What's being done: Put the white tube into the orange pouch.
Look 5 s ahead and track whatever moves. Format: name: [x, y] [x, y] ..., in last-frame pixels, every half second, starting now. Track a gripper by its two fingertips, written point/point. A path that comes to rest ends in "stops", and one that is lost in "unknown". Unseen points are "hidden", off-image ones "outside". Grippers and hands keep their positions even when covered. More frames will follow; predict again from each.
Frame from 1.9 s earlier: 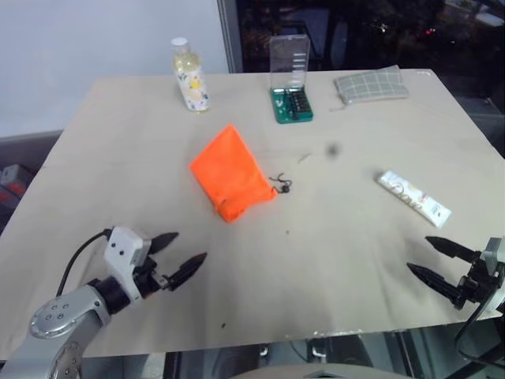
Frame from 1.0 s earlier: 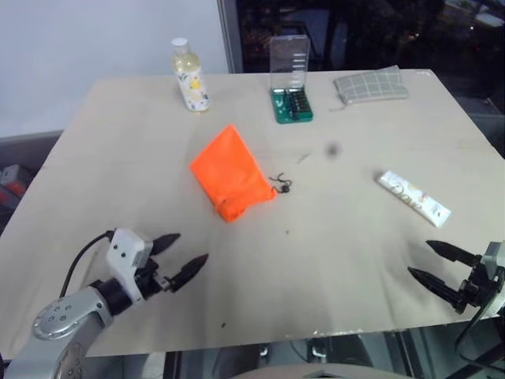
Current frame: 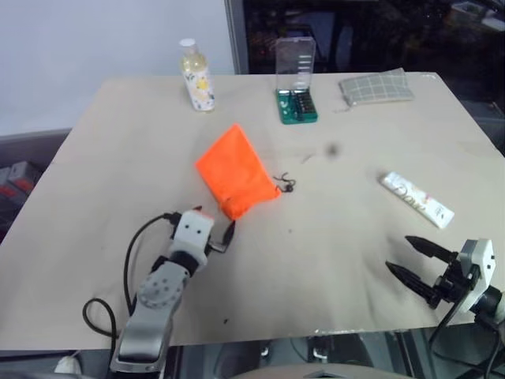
white Dove tube: [418, 199] [420, 200] [420, 200] [420, 200] [420, 200] [420, 200] [414, 197] [415, 195] [415, 196] [380, 185] [315, 197]
left gripper: [201, 206]/[235, 220] [215, 207]/[247, 222] [204, 205]/[238, 215] [216, 204]/[230, 209] [235, 182]/[239, 186] [256, 170]/[260, 174] [256, 176]/[260, 180] [253, 174]/[257, 178] [252, 173]/[256, 177] [255, 170]/[259, 174] [257, 175]/[261, 179]
right gripper: [406, 237]/[386, 262] [399, 237]/[379, 262] [391, 242]/[370, 268] [369, 242]/[357, 284] [362, 233]/[349, 277] [422, 209]/[394, 235] [456, 200]/[421, 221] [450, 188]/[421, 212] [441, 200]/[432, 207] [406, 188]/[403, 192] [341, 200]/[339, 204]

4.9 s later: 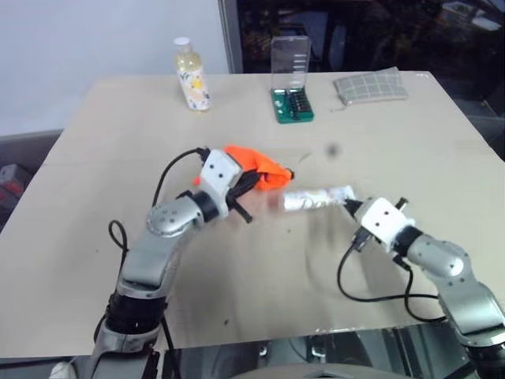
orange drawstring pouch: [244, 170] [239, 172] [239, 172] [239, 172] [240, 171] [238, 171] [236, 171] [235, 171] [232, 172] [228, 171] [224, 169]
white Dove tube: [318, 198] [302, 194] [301, 198] [300, 202] [302, 203] [297, 200] [292, 196] [282, 185] [268, 176] [261, 172] [260, 172]
left gripper: [257, 170]/[261, 174] [256, 194]/[260, 198] [252, 187]/[256, 191] [250, 182]/[253, 186] [249, 180]/[252, 184] [249, 179]/[252, 183] [249, 178]/[252, 181] [257, 178]/[260, 182] [249, 176]/[252, 180] [232, 169]/[235, 173] [228, 174]/[231, 178]
right gripper: [346, 200]/[344, 205] [321, 200]/[318, 203] [342, 206]/[333, 217] [353, 206]/[341, 223] [336, 201]/[331, 220] [327, 195]/[325, 215] [319, 197]/[319, 208] [311, 187]/[312, 193] [298, 179]/[297, 184] [286, 182]/[286, 187] [284, 182]/[281, 191]

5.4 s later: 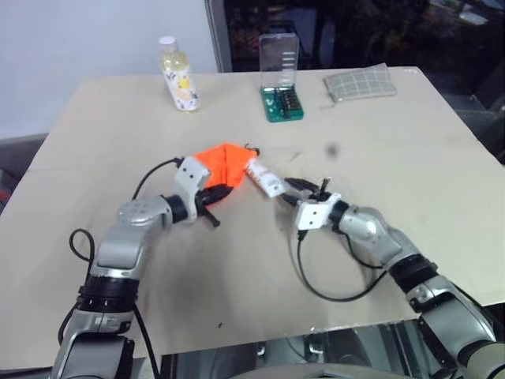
orange drawstring pouch: [220, 169] [221, 169] [225, 167] [254, 170] [288, 173] [288, 166] [293, 169] [298, 172] [298, 167] [298, 167] [292, 171]
white Dove tube: [261, 173] [261, 174] [263, 166] [280, 154] [328, 146] [371, 130] [376, 131] [380, 132] [383, 133] [383, 163] [382, 208]
left gripper: [230, 186]/[233, 189] [234, 184]/[237, 187] [241, 173]/[244, 177] [263, 145]/[266, 149] [288, 117]/[290, 121] [285, 106]/[288, 111] [285, 107]/[286, 112] [284, 108]/[285, 113] [266, 128]/[267, 133] [270, 133]/[271, 138] [267, 133]/[268, 139]
right gripper: [285, 179]/[280, 194] [277, 178]/[274, 195] [276, 171]/[277, 186] [293, 164]/[297, 175] [345, 154]/[345, 165] [395, 141]/[387, 146] [397, 142]/[391, 146] [398, 143]/[395, 147] [401, 141]/[398, 145] [402, 135]/[398, 139] [398, 139]/[395, 144]

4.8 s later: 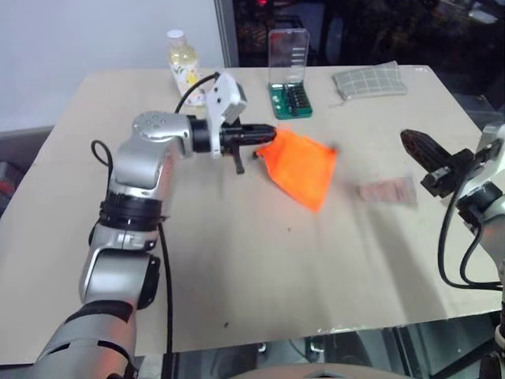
orange drawstring pouch: [299, 165] [282, 181] [285, 192] [285, 192] [285, 189] [283, 186] [287, 183] [303, 186] [318, 190] [326, 187] [325, 188]
white Dove tube: [385, 191] [377, 235] [378, 237] [377, 236] [376, 235] [372, 235] stops
left gripper: [275, 130]/[276, 135] [255, 139]/[256, 144] [242, 193]/[244, 197] [252, 189]/[254, 194] [265, 166]/[267, 171] [272, 165]/[274, 170] [274, 166]/[276, 169] [284, 176]/[286, 180] [299, 183]/[301, 187] [307, 184]/[309, 188] [324, 194]/[337, 211]
right gripper: [405, 130]/[401, 135] [389, 153]/[386, 157] [330, 173]/[327, 177] [294, 190]/[285, 200] [282, 184]/[260, 197] [294, 192]/[275, 210] [306, 182]/[300, 191] [322, 176]/[318, 182] [325, 177]/[321, 182] [347, 155]/[343, 162] [342, 162]/[339, 169]

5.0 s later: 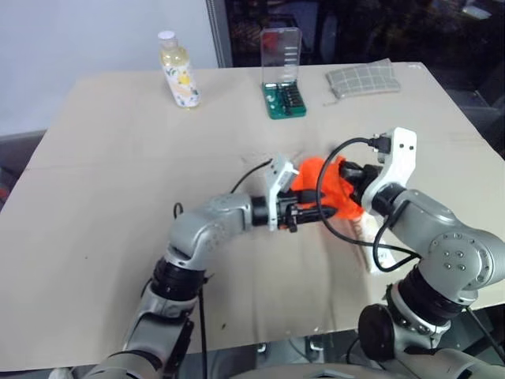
white Dove tube: [372, 235] [372, 235] [372, 235] [372, 235] [372, 235] [376, 238] [377, 238] [380, 236] [382, 234] [394, 236] [382, 243]
left gripper: [324, 194]/[337, 211] [353, 201]/[362, 213] [347, 202]/[352, 207] [328, 204]/[332, 207] [320, 199]/[323, 202] [319, 195]/[321, 198] [321, 195]/[323, 198] [322, 195]/[324, 199] [322, 196]/[324, 199] [324, 197]/[326, 200] [329, 200]/[331, 203]
right gripper: [342, 162]/[339, 169] [336, 163]/[333, 171] [336, 162]/[333, 169] [339, 161]/[336, 168] [355, 174]/[338, 175] [382, 217]/[355, 227] [397, 267]/[371, 280] [396, 259]/[381, 272] [395, 252]/[391, 265] [414, 257]/[414, 269] [412, 268]/[415, 277]

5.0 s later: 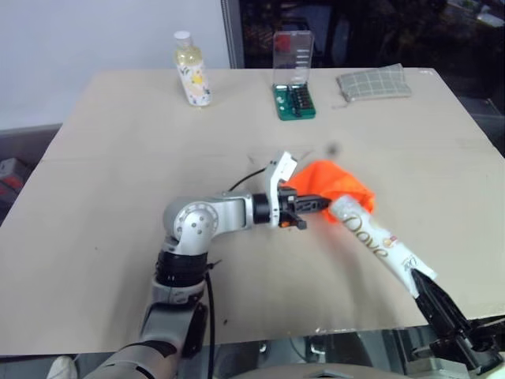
orange drawstring pouch: [331, 190] [330, 190] [329, 190] [328, 190] [329, 190] [320, 196] [316, 194] stops
white Dove tube: [382, 243] [376, 231] [383, 223] [373, 216] [368, 218] [339, 223] [341, 223] [341, 223] [341, 218] [341, 215] [336, 220]
right gripper: [412, 268]/[415, 277] [407, 250]/[408, 259] [418, 235]/[419, 244] [408, 222]/[409, 229] [400, 222]/[401, 229] [360, 232]/[361, 239] [352, 226]/[330, 261] [367, 230]/[349, 261] [358, 228]/[352, 245] [352, 225]/[354, 232] [348, 226]/[350, 231]

